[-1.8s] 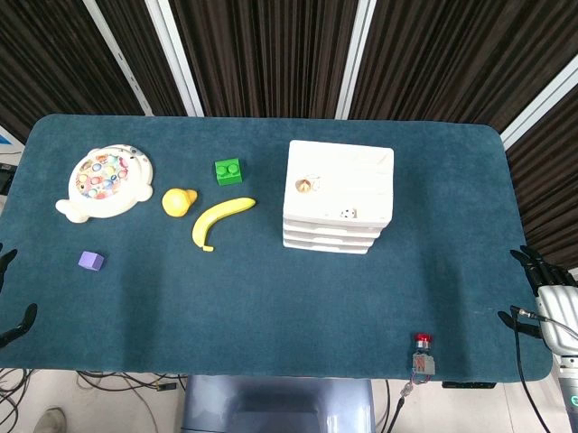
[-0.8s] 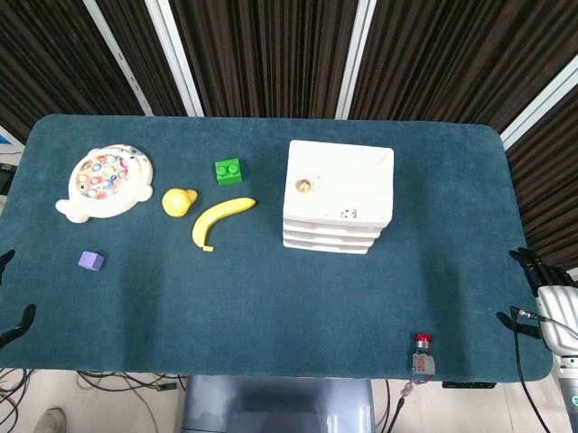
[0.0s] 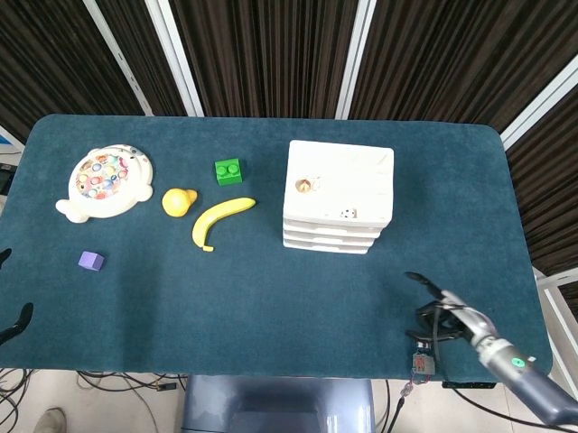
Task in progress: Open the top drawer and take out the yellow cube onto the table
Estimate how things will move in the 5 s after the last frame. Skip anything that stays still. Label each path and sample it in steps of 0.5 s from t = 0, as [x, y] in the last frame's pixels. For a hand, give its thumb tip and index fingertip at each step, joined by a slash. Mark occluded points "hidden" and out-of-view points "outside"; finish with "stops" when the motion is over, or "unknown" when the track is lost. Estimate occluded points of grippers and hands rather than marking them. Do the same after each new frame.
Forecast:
clear plastic top drawer: [335, 198] [335, 198] [335, 198] [335, 198] [335, 198] [335, 198] [335, 198] [333, 198] [333, 198] [331, 203] [330, 209]
right robot hand: [407, 332]/[406, 273] [365, 308]/[365, 262] [357, 286]/[357, 243] [343, 278]/[343, 235] [329, 273]/[330, 232] [323, 269]/[325, 229] [318, 267]/[319, 229] [316, 264]/[314, 229] [315, 265]/[315, 228] [314, 269]/[310, 234] [314, 275]/[308, 239]

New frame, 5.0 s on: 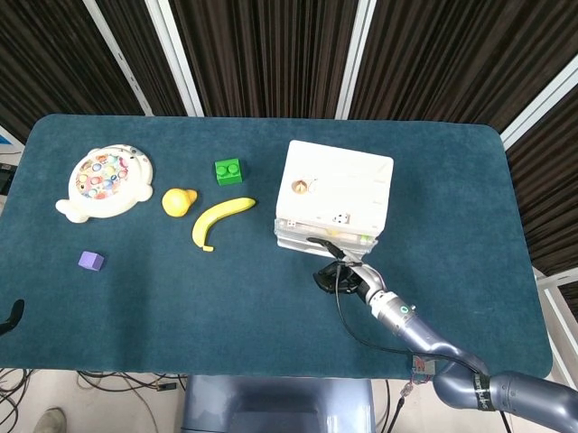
yellow cube: [335, 226] [334, 233] [335, 235] [335, 235] [335, 235] [335, 235] [334, 236] [333, 241] [330, 250] stops
clear plastic top drawer: [330, 209] [329, 217] [330, 220] [330, 220] [330, 220] [330, 220] [329, 222] [326, 228] [324, 236] [324, 238] [324, 241]
right robot hand: [314, 275]/[308, 239] [315, 283]/[308, 247] [320, 286]/[311, 253] [332, 293]/[322, 257] [344, 289]/[334, 250] [349, 279]/[339, 239] [342, 283]/[331, 246] [335, 288]/[323, 255] [334, 295]/[320, 265] stops

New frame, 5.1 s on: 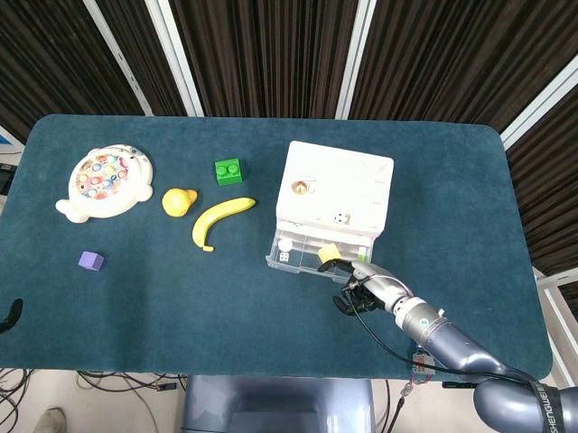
right robot hand: [334, 297]/[319, 270] [336, 297]/[321, 270] [337, 298]/[325, 256] [352, 257]/[333, 230] [345, 262]/[335, 234] [332, 267]/[328, 236] [315, 281]/[312, 245] [310, 278]/[308, 243] [306, 275]/[306, 241] stops

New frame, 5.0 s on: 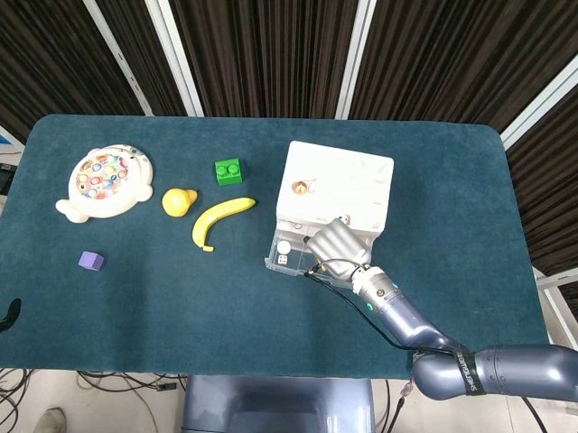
yellow cube: [329, 259] [329, 259] [329, 259] [329, 259] [329, 259] [339, 248] [391, 227] [424, 248] [407, 280] [403, 288] [402, 296]
right robot hand: [306, 274]/[307, 242] [305, 273]/[307, 242] [303, 273]/[307, 243] [303, 274]/[307, 243] [303, 273]/[307, 243] [321, 258]/[325, 230] [378, 230]/[386, 212] [409, 247]/[419, 235] [391, 278]/[400, 269] [385, 284]/[397, 275] [387, 285]/[396, 268]

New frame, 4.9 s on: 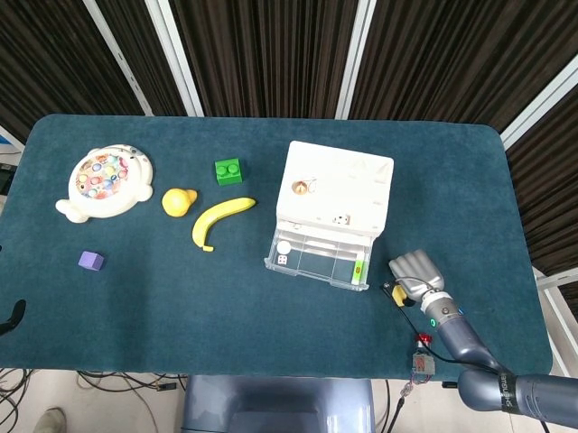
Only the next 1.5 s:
right robot hand: [384, 287]/[394, 272] [398, 275]/[404, 251] [461, 244]/[462, 207] [483, 300]/[490, 244]

